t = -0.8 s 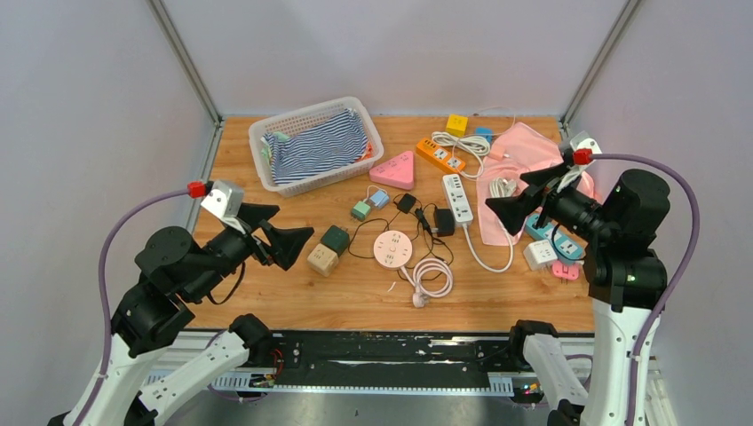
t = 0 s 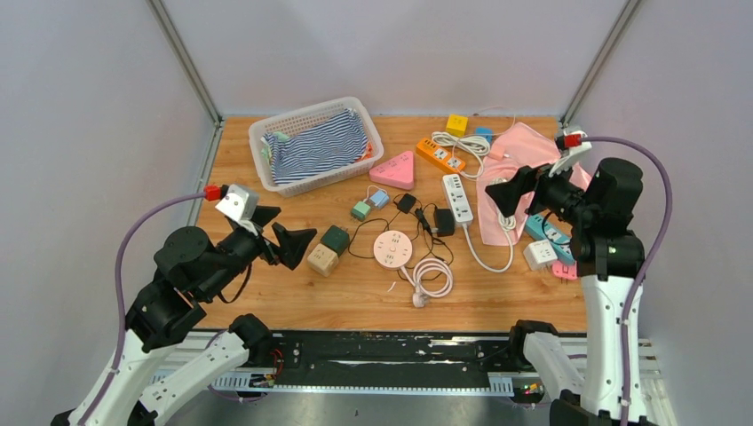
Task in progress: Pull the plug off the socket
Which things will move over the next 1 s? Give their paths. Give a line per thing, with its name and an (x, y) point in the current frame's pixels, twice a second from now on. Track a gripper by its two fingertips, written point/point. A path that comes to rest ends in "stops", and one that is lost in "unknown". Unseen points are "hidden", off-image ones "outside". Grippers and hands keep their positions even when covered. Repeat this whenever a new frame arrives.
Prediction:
robot's right gripper: (488, 186)/(520, 175) (497, 180)/(527, 168) (510, 181)/(539, 173)

